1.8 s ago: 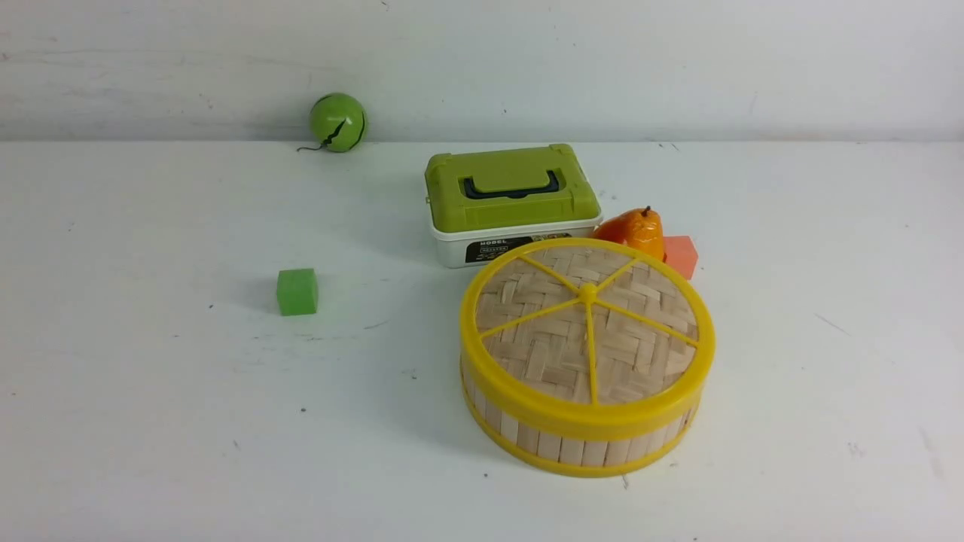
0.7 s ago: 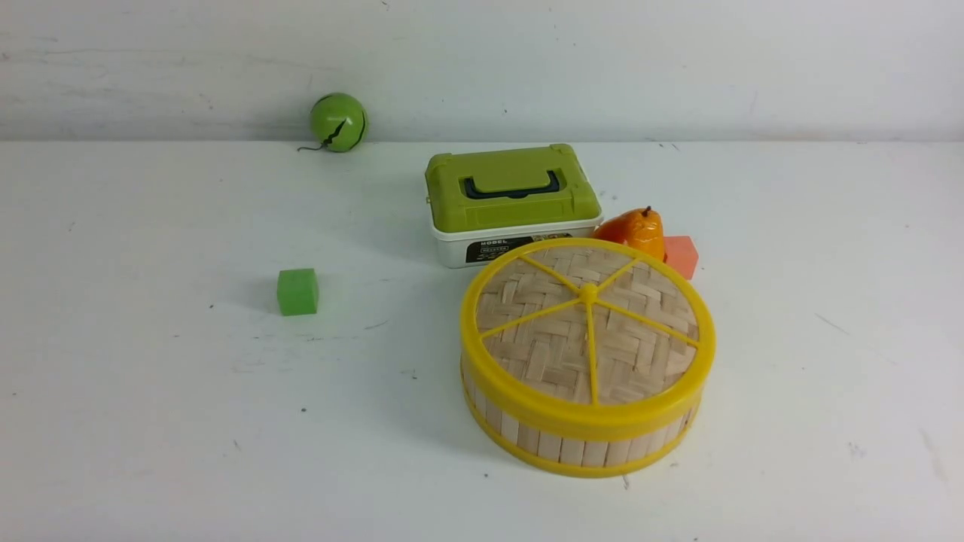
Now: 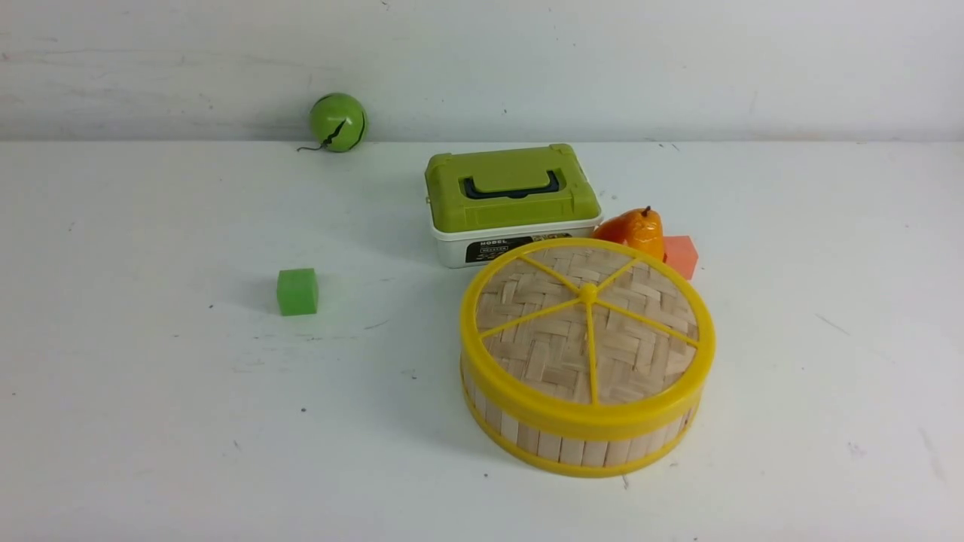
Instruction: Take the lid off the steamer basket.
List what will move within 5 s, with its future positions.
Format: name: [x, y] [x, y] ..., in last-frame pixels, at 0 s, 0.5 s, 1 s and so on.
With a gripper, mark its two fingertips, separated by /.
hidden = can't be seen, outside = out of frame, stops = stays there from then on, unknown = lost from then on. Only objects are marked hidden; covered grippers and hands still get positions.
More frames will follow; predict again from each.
woven steamer lid with yellow rim: [587, 333] [587, 333] [587, 333] [587, 333] [587, 333] [587, 333] [603, 311] [622, 283] [641, 255] [831, 297] [871, 364]
robot's right gripper: outside outside [866, 341]/[867, 340] [654, 254]/[677, 244] [561, 271]/[603, 258] [554, 282]/[587, 272] [561, 283]/[574, 279] [549, 287]/[583, 278] [574, 239]/[587, 235] [893, 186]/[909, 185] [839, 307]/[854, 308]

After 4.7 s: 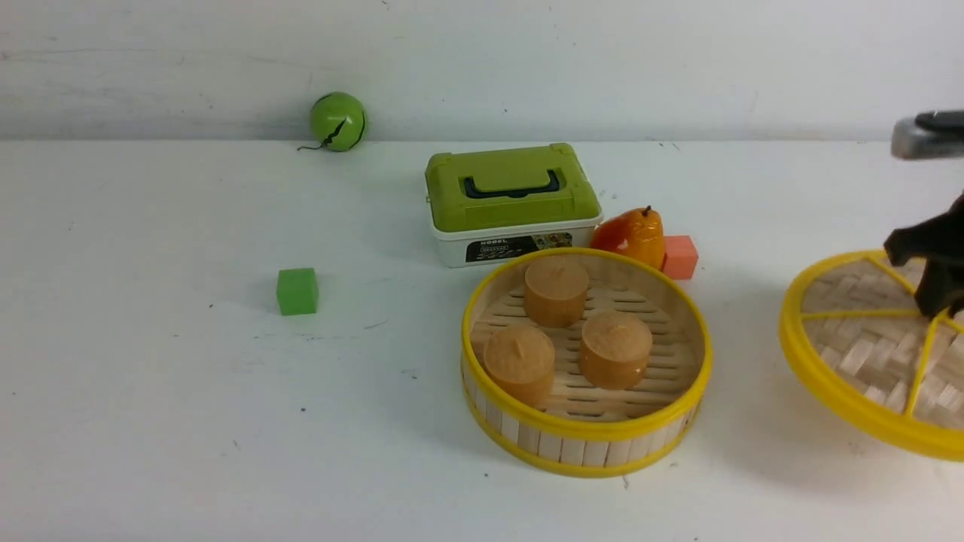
woven steamer lid with yellow rim: [916, 352] [841, 372] stops
robot's right gripper: [907, 282]/[922, 283] [826, 314]/[840, 315] [823, 263]/[858, 268] outside outside outside outside outside outside stops

